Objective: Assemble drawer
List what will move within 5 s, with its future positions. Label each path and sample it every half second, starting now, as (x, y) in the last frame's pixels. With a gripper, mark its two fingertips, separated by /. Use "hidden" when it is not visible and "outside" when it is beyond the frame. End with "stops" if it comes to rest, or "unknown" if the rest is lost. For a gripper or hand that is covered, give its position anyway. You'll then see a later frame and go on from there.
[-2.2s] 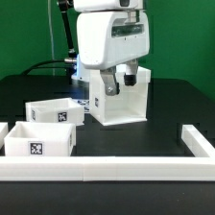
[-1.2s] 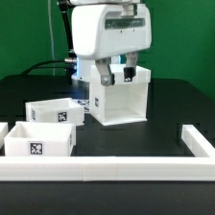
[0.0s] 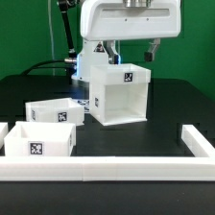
white drawer housing: (120, 95) (120, 95) (120, 95) (120, 95) (120, 95) (119, 95) (120, 98) (125, 103) (132, 114) (142, 122) (140, 120)
gripper: (117, 62)/(146, 60) (121, 61)/(147, 60) (125, 61)/(150, 60) (129, 72)/(153, 71) (134, 78)/(150, 77) (141, 78)/(143, 78) (142, 78)/(143, 78) (151, 86)/(153, 86) (158, 95)/(160, 95) (173, 101)/(175, 101) (175, 99)/(178, 98)

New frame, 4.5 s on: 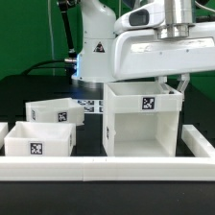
white drawer housing: (142, 122) (140, 120) (144, 118) (152, 116) (154, 115) (158, 118) (169, 121) (174, 124) stops
gripper: (173, 101)/(175, 101) (175, 99)/(178, 98) (168, 95)/(170, 95) (169, 93)/(171, 93) (158, 91)/(160, 90) (155, 93)/(156, 92) (169, 97)/(170, 96) (172, 101)/(173, 100) (167, 102)/(178, 99) (147, 76)/(171, 67) (109, 69)/(140, 61)

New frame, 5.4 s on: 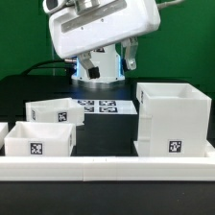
white drawer tray with knob: (40, 141) (40, 141) (40, 141) (40, 141) (40, 141) (41, 141) (43, 138) (47, 133) (51, 127) (60, 127) (71, 131)
gripper: (97, 76)/(127, 69) (82, 85)/(118, 83) (67, 102)/(102, 102) (64, 107)/(99, 106) (55, 132)/(89, 132) (60, 142)/(94, 143) (71, 142)/(82, 143) (76, 142)/(78, 142) (79, 132)/(82, 132) (79, 125)/(82, 125) (85, 126)/(87, 126)

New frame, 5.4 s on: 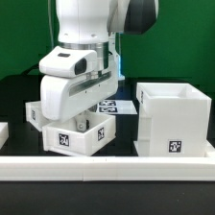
white drawer tray with knob: (79, 133) (93, 135) (101, 136) (106, 139) (110, 142) (114, 144) (117, 144) (119, 144) (122, 143) (123, 142) (124, 142)
gripper: (84, 127)/(85, 127) (86, 129)/(86, 128) (87, 130)/(87, 129) (94, 135)/(93, 134) (96, 137)/(96, 136) (98, 139)/(98, 139) (102, 140)/(102, 139) (102, 140)/(102, 139) (106, 139)/(106, 138) (108, 139)/(108, 139) (109, 139)/(109, 138)

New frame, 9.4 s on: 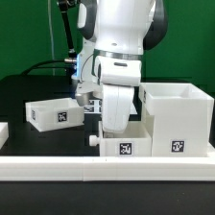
white drawer tray with knob: (124, 142) (123, 143) (123, 143) (128, 144) (130, 144) (133, 145) (130, 145) stops
gripper: (107, 139)/(107, 138) (105, 138)/(105, 137) (107, 138)/(107, 137) (111, 139)/(111, 138) (114, 139)/(114, 138) (115, 140)/(115, 139) (114, 139)/(112, 129) (104, 107)/(103, 98) (78, 105)/(75, 95) (60, 119)/(57, 107) (59, 132)/(55, 117)

